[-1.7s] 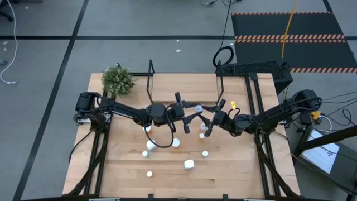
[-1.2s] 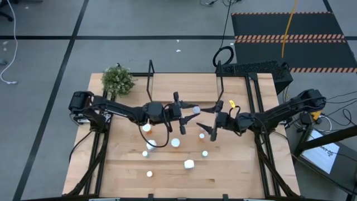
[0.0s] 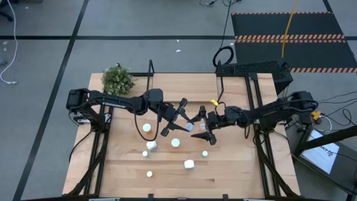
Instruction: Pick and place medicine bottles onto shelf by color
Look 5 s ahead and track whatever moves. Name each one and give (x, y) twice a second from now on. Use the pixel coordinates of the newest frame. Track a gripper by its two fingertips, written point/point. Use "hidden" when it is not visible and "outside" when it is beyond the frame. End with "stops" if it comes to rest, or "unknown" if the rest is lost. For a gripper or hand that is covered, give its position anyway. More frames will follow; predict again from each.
purple medicine bottle: (189, 127) (189, 129) (189, 129) (189, 128) (191, 123) (193, 115) (195, 107) (196, 103) stops
robot's left gripper: (193, 125)/(189, 131) (193, 126)/(189, 132) (195, 124)/(190, 132) (195, 119)/(190, 131) (189, 115)/(188, 128) (185, 107)/(188, 120) (188, 101)/(193, 113) (191, 96)/(199, 106) (191, 93)/(199, 102) (191, 93)/(198, 102) (189, 90)/(196, 100)
robot's right gripper: (190, 136)/(187, 123) (187, 136)/(184, 127) (187, 135)/(185, 128) (186, 134)/(184, 127) (186, 128)/(186, 121) (189, 117)/(190, 111) (192, 105)/(195, 99) stops

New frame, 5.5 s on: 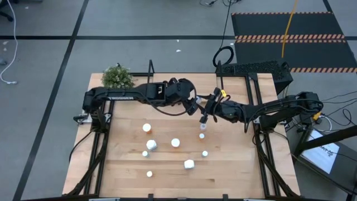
robot's left gripper: (190, 89)/(197, 98) (191, 94)/(198, 103) (191, 92)/(198, 101) (193, 95)/(198, 101) stops

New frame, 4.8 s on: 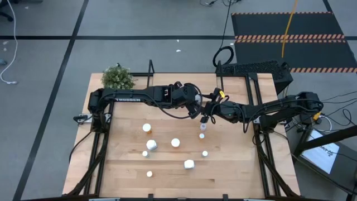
purple medicine bottle: (197, 99) (196, 97) hidden hidden hidden hidden hidden (167, 73) (167, 74) stops
robot's left gripper: (193, 95)/(197, 100) (191, 93)/(195, 98) (182, 82)/(186, 86) (171, 62)/(176, 64) (159, 50)/(165, 51) (164, 65)/(169, 66) (164, 72)/(169, 73) (164, 72)/(169, 73) (165, 71)/(170, 72) (163, 75)/(168, 76) (163, 76)/(168, 77)
robot's right gripper: (194, 102)/(198, 94) (195, 103)/(201, 92) (206, 99)/(212, 88) (207, 99)/(212, 88) (207, 99)/(212, 88) (204, 105)/(209, 93) (203, 112)/(205, 101) (203, 116)/(204, 103) stops

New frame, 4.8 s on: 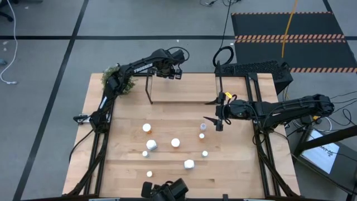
robot's left gripper: (163, 76)/(168, 77) (163, 76)/(168, 76) (163, 75)/(169, 76) (167, 65)/(173, 67) (171, 63)/(176, 70) (159, 73)/(164, 80) (144, 81)/(148, 88) (144, 86)/(148, 93) (144, 84)/(148, 91) stops
robot's right gripper: (203, 116)/(205, 104) (203, 116)/(205, 104) (203, 116)/(205, 104) (203, 116)/(205, 104) (201, 112)/(204, 101) (184, 100)/(187, 91) (168, 84)/(170, 78) (170, 80)/(173, 76) (166, 80)/(169, 76) (170, 76)/(172, 73) (171, 77)/(173, 74)

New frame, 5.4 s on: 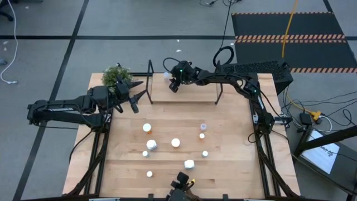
robot's left gripper: (144, 82)/(148, 89) (144, 82)/(148, 89) (144, 82)/(148, 89) (144, 81)/(148, 89) (144, 81)/(148, 89) (144, 81)/(148, 89) (144, 81)/(148, 89) (146, 86)/(149, 93) (151, 92)/(153, 99) (160, 94)/(162, 102) (161, 94)/(164, 101)
robot's right gripper: (170, 79)/(172, 76) (169, 78)/(171, 75) (169, 75)/(171, 73) (169, 76)/(170, 73) (168, 76)/(169, 74) (169, 74)/(170, 72) (179, 84)/(180, 82) (197, 112)/(197, 108) (206, 133)/(207, 128) (205, 131)/(206, 123) (204, 130)/(205, 122)

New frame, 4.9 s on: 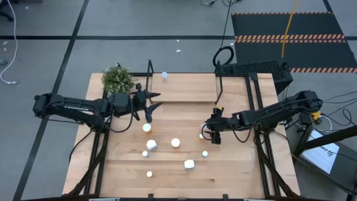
purple medicine bottle: (203, 127) (203, 127) (202, 127) (202, 125) (199, 119) (196, 113) (197, 112) (194, 113) stops
robot's left gripper: (161, 94)/(164, 102) (161, 93)/(164, 101) (161, 93)/(164, 101) (161, 93)/(164, 100) (165, 96)/(167, 104) (181, 105)/(183, 115) (187, 107)/(189, 119) (190, 106)/(192, 118) (192, 109)/(193, 117) stops
robot's right gripper: (204, 131)/(205, 122) (203, 130)/(204, 122) (201, 130)/(202, 123) (199, 128)/(199, 123) (193, 123)/(193, 117) (194, 116)/(194, 111) (193, 113)/(194, 107) (191, 115)/(191, 109) (190, 115)/(190, 109) (190, 115)/(190, 109) (194, 114)/(193, 107)

